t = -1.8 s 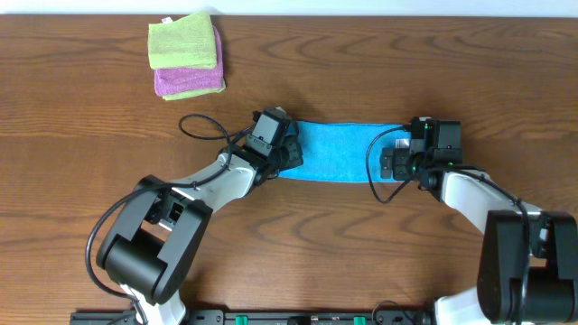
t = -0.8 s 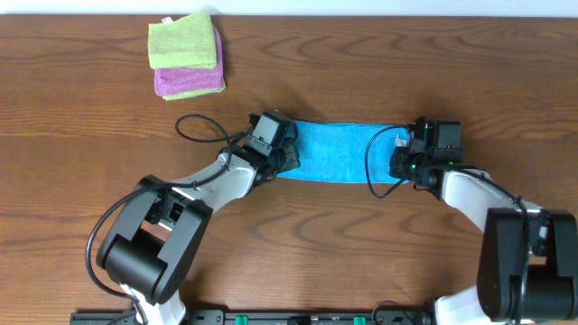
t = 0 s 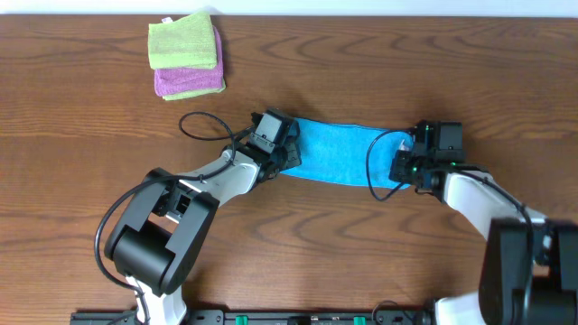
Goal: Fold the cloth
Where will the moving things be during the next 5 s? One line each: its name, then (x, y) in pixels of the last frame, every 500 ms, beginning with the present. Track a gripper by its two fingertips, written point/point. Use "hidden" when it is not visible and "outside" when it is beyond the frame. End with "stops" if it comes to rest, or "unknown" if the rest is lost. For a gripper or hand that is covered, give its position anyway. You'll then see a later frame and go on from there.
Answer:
blue cloth: (344, 153) (341, 152) (338, 151) (332, 149) (321, 146) (309, 147) (301, 147) stops
robot's left gripper: (291, 154)/(292, 154) (297, 157)/(297, 157) (293, 157)/(326, 148) (258, 147)/(289, 132) (243, 127)/(274, 113) (186, 133)/(219, 116) (185, 139)/(219, 123) (185, 141)/(219, 124) (201, 159)/(235, 145) (273, 148)/(305, 151) (290, 145)/(324, 149)
robot's right gripper: (398, 164)/(398, 164) (407, 142)/(407, 142) (382, 145)/(382, 145) (374, 137)/(374, 137) (365, 138)/(365, 138) (333, 139)/(333, 139) (307, 142)/(307, 142) (277, 145)/(315, 138) (298, 166)/(337, 173) (324, 153)/(365, 163) (365, 181)/(415, 173)

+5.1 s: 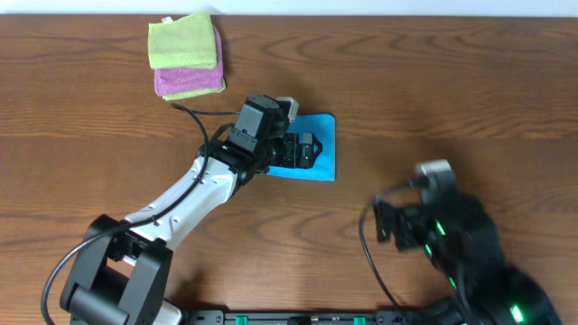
robot's left gripper: (287, 143)/(322, 147) (284, 142)/(319, 146) (284, 143)/(319, 145) (284, 143)/(319, 145) (284, 143)/(319, 145) (284, 143)/(319, 145) (281, 142)/(316, 144) (269, 177)/(293, 145) (304, 189)/(313, 151) (289, 198)/(300, 160) (301, 160)/(304, 140)
robot's right gripper: (374, 201)/(423, 191) (386, 233)/(433, 224) (386, 236)/(433, 227) (422, 220)/(471, 231) (429, 226)/(476, 241) (422, 230)/(467, 245) stops

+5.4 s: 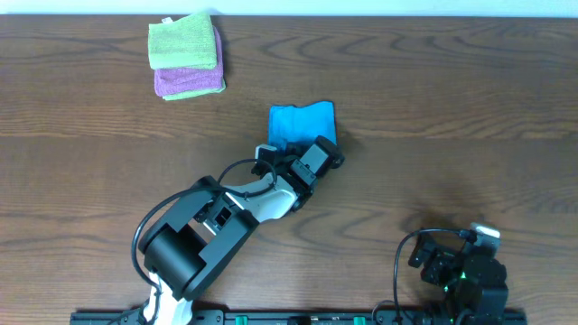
blue cloth: (303, 132) (272, 92) (225, 44) hidden hidden (178, 13) (185, 22) (187, 25) stops
robot's left gripper: (301, 151)/(301, 150) (265, 91)/(265, 90) (213, 41)/(212, 40) outside outside (173, 2)/(173, 1) (183, 8)/(184, 7) (186, 13)/(186, 13) (185, 17)/(185, 16) (189, 27)/(189, 26) (178, 29)/(178, 28)

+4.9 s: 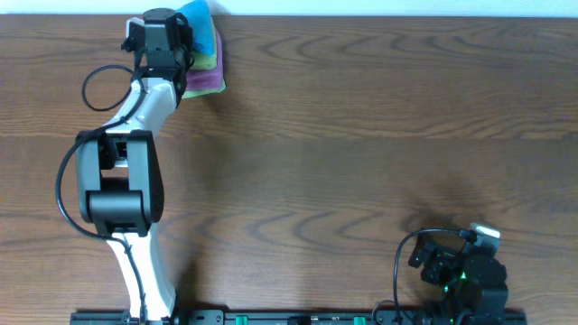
robot's left gripper: (179, 29)/(179, 28) (179, 50)/(184, 14) (165, 54)/(174, 13) (122, 104)/(163, 73) (90, 192)/(150, 178) (133, 214)/(182, 216) (148, 235)/(194, 240) (151, 240)/(196, 244) (143, 212)/(190, 218) (143, 208)/(189, 213) (143, 208)/(189, 213)

